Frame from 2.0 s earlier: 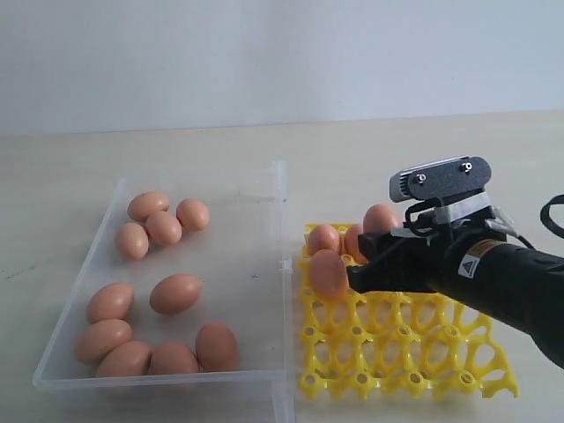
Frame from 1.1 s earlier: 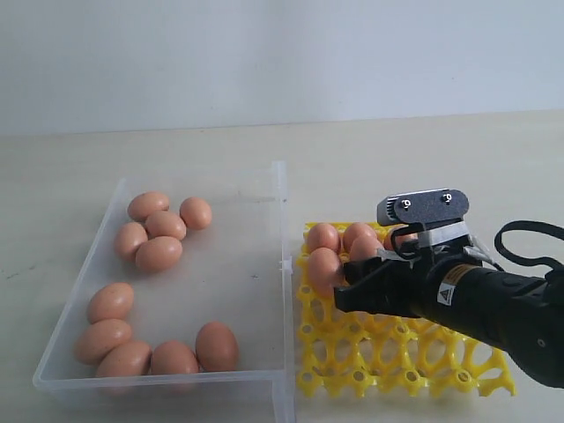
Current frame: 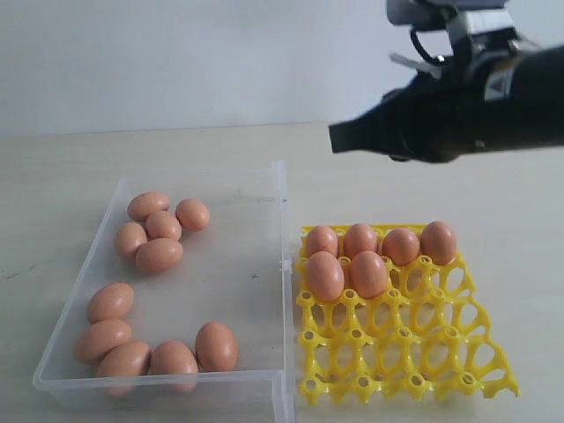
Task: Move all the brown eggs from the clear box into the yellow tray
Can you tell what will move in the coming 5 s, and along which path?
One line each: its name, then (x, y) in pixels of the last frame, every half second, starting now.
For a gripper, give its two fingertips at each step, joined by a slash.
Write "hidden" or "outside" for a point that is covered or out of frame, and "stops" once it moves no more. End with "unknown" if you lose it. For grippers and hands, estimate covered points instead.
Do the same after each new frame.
brown egg: (159, 255) (159, 255) (160, 255) hidden (175, 260) (162, 267) (147, 277) (149, 275) (170, 271) (269, 258) (368, 245)
brown egg: (192, 214) (193, 214) (194, 214) (195, 214) hidden (208, 208) hidden hidden (199, 211) stops
robot's right gripper: (356, 137)/(357, 137) (205, 280)/(208, 228) (139, 280)/(136, 230) (141, 285)/(139, 244) (155, 281)/(156, 230) (148, 202)/(197, 187) (106, 254)/(159, 233) (121, 278)/(170, 254) (128, 278)/(164, 259) (186, 173)/(225, 159) (362, 241)/(403, 233)

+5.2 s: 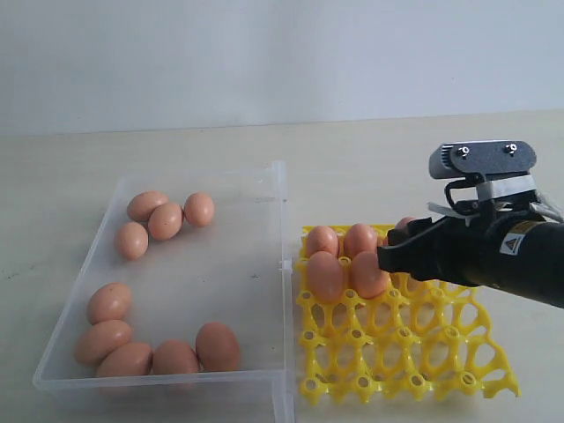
brown egg: (408, 240) (416, 241) hidden (408, 263) stops
brown egg: (199, 209) (199, 209) (199, 209) (199, 209) (199, 209) (199, 209) (200, 209) (201, 196) (264, 190) hidden hidden
robot's right gripper: (390, 238)/(432, 232) (393, 244)/(432, 239) (381, 253)/(433, 245) (290, 136)/(290, 136) (153, 195)/(197, 186) (174, 190)/(217, 188) (183, 202)/(220, 199) (180, 204)/(213, 198) (217, 178)/(253, 170) (379, 213)/(418, 202) (438, 217)/(480, 210)

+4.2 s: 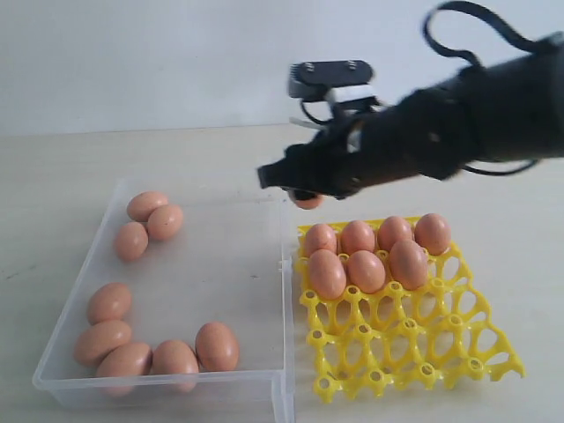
brown egg: (306, 192) hidden hidden hidden (441, 255) (441, 255) (441, 255) hidden hidden (441, 255) hidden
brown egg: (165, 222) (165, 222) (165, 222) (163, 222) (160, 222) (160, 222) (160, 222) (160, 222) (159, 224) (167, 179) (232, 201)
robot's right gripper: (282, 182)/(319, 176) (421, 225)/(463, 215) (429, 237)/(470, 232) (417, 239)/(455, 233) (417, 220)/(459, 210) (308, 109)/(308, 109) (133, 198)/(157, 190) (150, 196)/(194, 207) (143, 211)/(180, 224) (147, 175)/(186, 178) (198, 158)/(242, 149)

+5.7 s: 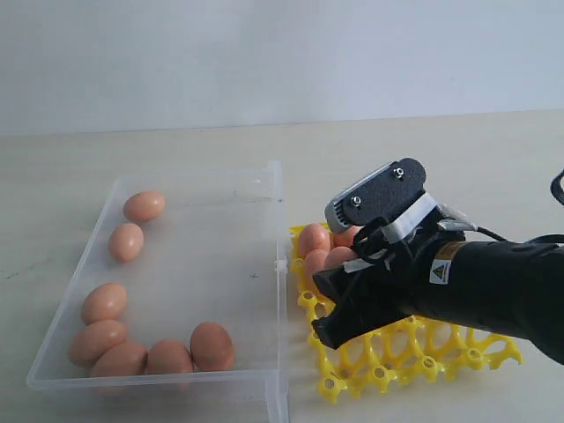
brown egg: (341, 266) (362, 248) (380, 258) (348, 279) (337, 289) (335, 298) (336, 310) stops
robot's right gripper: (317, 283)/(354, 255) (336, 261)/(376, 237) (349, 261)/(391, 253) (317, 292)/(353, 260) (309, 301)/(344, 274) (303, 303)/(346, 270) (311, 199)/(315, 197) (148, 234)/(161, 231) (59, 233)/(114, 232) (115, 214)/(161, 220) (100, 219)/(146, 226)

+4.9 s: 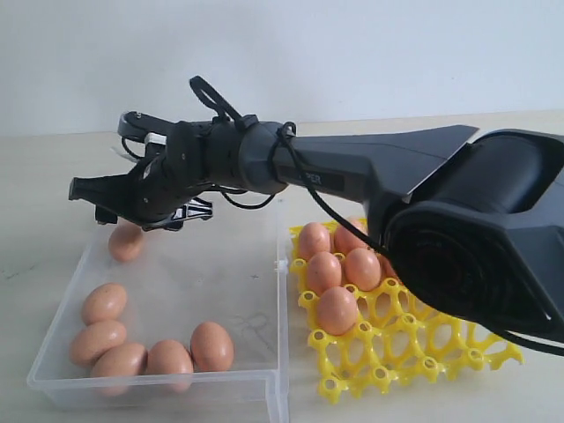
brown egg: (126, 241) (123, 243) (127, 241) (184, 216) (318, 210) (398, 253) (381, 278) (377, 286) (378, 293) (380, 299) (380, 300)
robot's right gripper: (102, 216)/(147, 223) (103, 228)/(148, 234) (110, 240)/(147, 243) (133, 213)/(172, 209) (317, 239)/(358, 222) (401, 269)/(445, 250) (362, 298)/(401, 280) (358, 303)/(397, 287) (354, 309)/(400, 284) (324, 157)/(325, 156) (127, 225)/(132, 225)

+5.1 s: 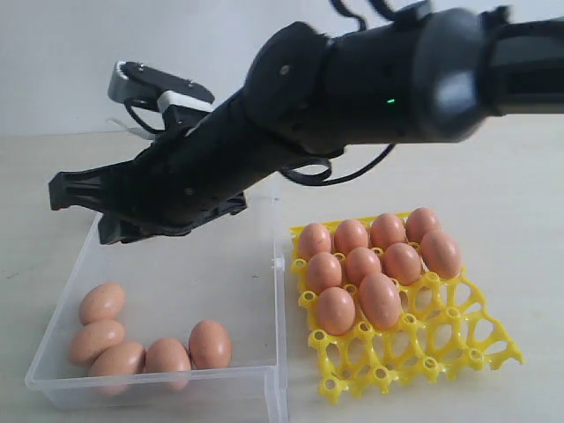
brown egg: (101, 304) (101, 304) (100, 305) (103, 305) (149, 274) (179, 250) (162, 245) (136, 231) (128, 238) (117, 247) (118, 245)
robot's right gripper: (97, 232)/(120, 232) (66, 259)/(120, 277) (87, 283)/(134, 303) (82, 288)/(119, 304) (160, 230)/(172, 230) (187, 222)/(188, 222) (160, 217)/(208, 217) (157, 232)/(198, 216) (155, 253)/(166, 212) (97, 225)/(139, 207) (105, 224)/(150, 237)

